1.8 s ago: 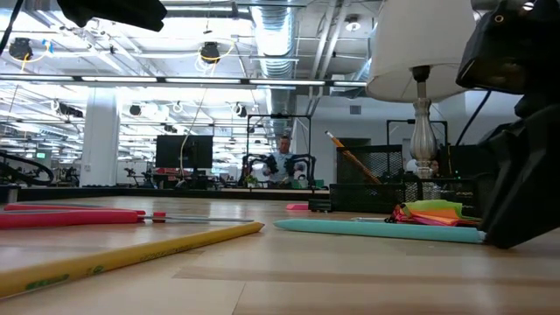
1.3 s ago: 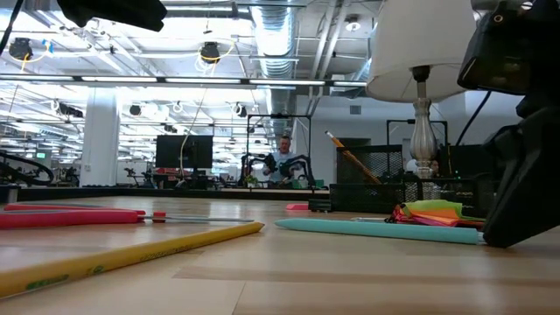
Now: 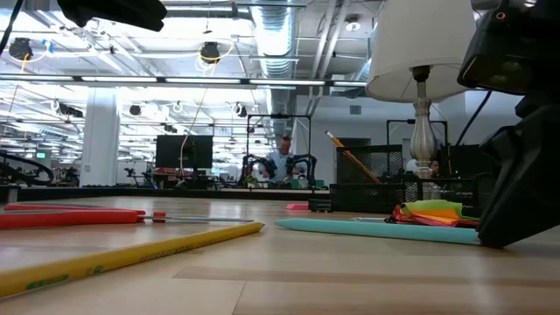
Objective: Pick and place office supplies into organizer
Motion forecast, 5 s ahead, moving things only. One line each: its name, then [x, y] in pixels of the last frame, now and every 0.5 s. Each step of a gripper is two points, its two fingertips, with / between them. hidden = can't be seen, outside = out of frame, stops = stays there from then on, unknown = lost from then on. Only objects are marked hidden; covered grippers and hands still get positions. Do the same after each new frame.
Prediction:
teal pen: [383, 230] [382, 210] [387, 153] [396, 91] [395, 108] [384, 142] [368, 176] stops
robot's left gripper: [164, 28]/[166, 18] [164, 28]/[166, 18] [164, 28]/[166, 18] [160, 32]/[162, 21] [160, 33]/[161, 22] [159, 35]/[159, 25] [158, 36]/[158, 26] [157, 37]/[158, 25] [89, 60]/[88, 33] outside outside
robot's right gripper: [486, 248]/[482, 247] [489, 250]/[489, 250] [465, 99]/[465, 99] [438, 52]/[438, 52] [422, 78]/[422, 78] [413, 107]/[413, 107] [404, 134]/[398, 130] [397, 89]/[394, 88] outside outside/[437, 3] [449, 27]/[448, 28]

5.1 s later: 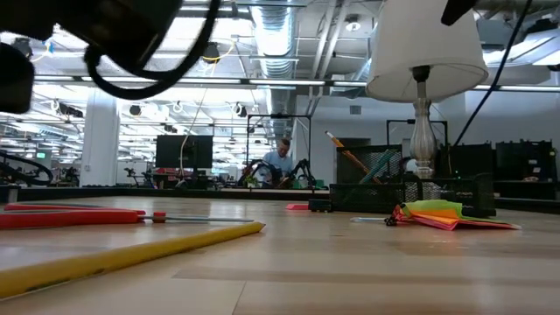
yellow pencil: [115, 258] [115, 258] [115, 258] [115, 258] [141, 258] [164, 259] [195, 256] [212, 237] [233, 226] [240, 221] [241, 220]
robot's left gripper: outside outside outside outside outside outside outside [15, 243]/[15, 243] [178, 115]/[178, 115] [147, 168]/[143, 169] [130, 203]/[111, 211]
robot's right gripper: [447, 25]/[447, 26] [427, 29]/[426, 30] [396, 54]/[396, 52] [387, 63]/[388, 61] [387, 63]/[388, 61] [387, 63]/[388, 60] [387, 63]/[388, 60] [405, 56]/[402, 54] outside outside outside

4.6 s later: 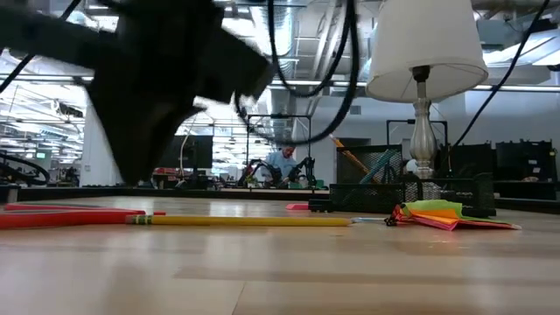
yellow pencil: [241, 220] [241, 220] [241, 220] [241, 220] [241, 220] [240, 220] [239, 220] [237, 220] [236, 220] [220, 217] [195, 211]
red-handled scissors: [107, 216] [106, 216] [105, 216] [100, 215] [94, 214] [90, 213] stops
robot's left gripper: [134, 180]/[123, 183] [132, 204]/[113, 212] [127, 215]/[107, 223] [117, 230]/[95, 239] [133, 211]/[114, 219] [109, 210]/[89, 218] [139, 199]/[120, 207] [120, 216]/[100, 225] [126, 227]/[109, 234] [125, 232]/[122, 234] [132, 225]/[119, 233]

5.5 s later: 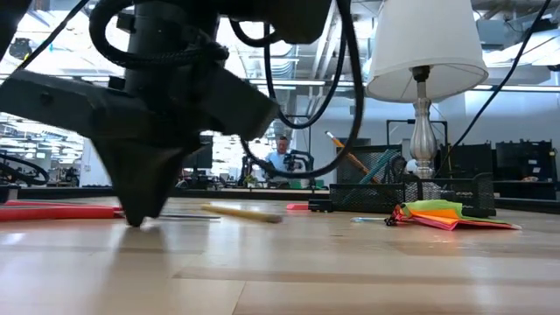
yellow pencil: [241, 213] [283, 211] [297, 210] [307, 210] [307, 210] [302, 210] [290, 210] stops
robot's left gripper: [165, 221]/[152, 229] [338, 170]/[332, 179] [349, 215]/[345, 220] [354, 223]/[349, 227] [350, 227]/[346, 232] [343, 230]/[340, 231] [335, 231]/[331, 233] [339, 231]/[335, 233] [342, 231]/[339, 233] [349, 229]/[346, 231] [349, 231]/[348, 231]

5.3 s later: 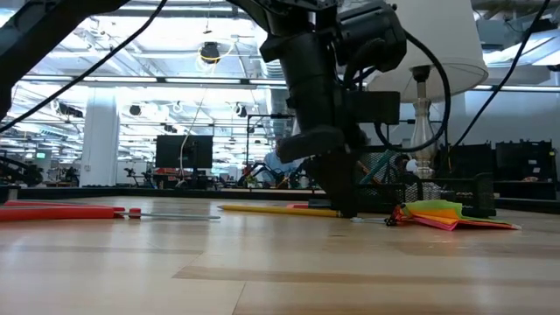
yellow pencil: [285, 210] [344, 138] [403, 66] [402, 66] [401, 67] [387, 94] [377, 138] [383, 157] stops
robot's left gripper: [347, 227]/[347, 227] [396, 98]/[396, 98] [420, 6]/[420, 6] [399, 63]/[400, 63] [407, 23]/[407, 23] [401, 34]/[401, 34] [398, 85]/[398, 85] [391, 102]/[399, 102] [402, 39]/[410, 37] [312, 47]/[313, 44] outside

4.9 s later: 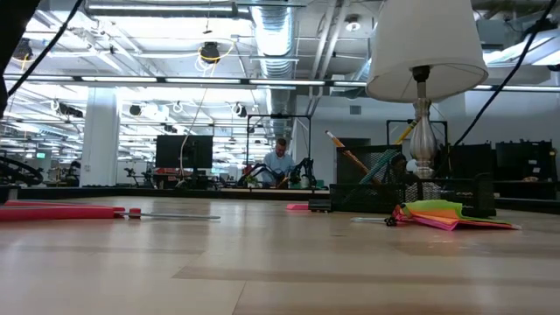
multicolored sticky notes: [448, 215] [448, 215] [448, 215] [448, 215] [448, 215] [441, 215] [422, 213] [404, 211] stops
lavender pen: hidden hidden hidden hidden hidden hidden hidden [518, 219] [513, 182] [506, 137] [501, 101]
robot's left gripper: [289, 2]/outside outside outside outside outside outside outside [299, 44]/[298, 41] [396, 129]/[386, 130] [442, 171]/[432, 172] [323, 80]/[318, 84]
robot's right gripper: outside outside outside outside outside outside [558, 242]/outside outside outside outside [520, 69]/[523, 70]

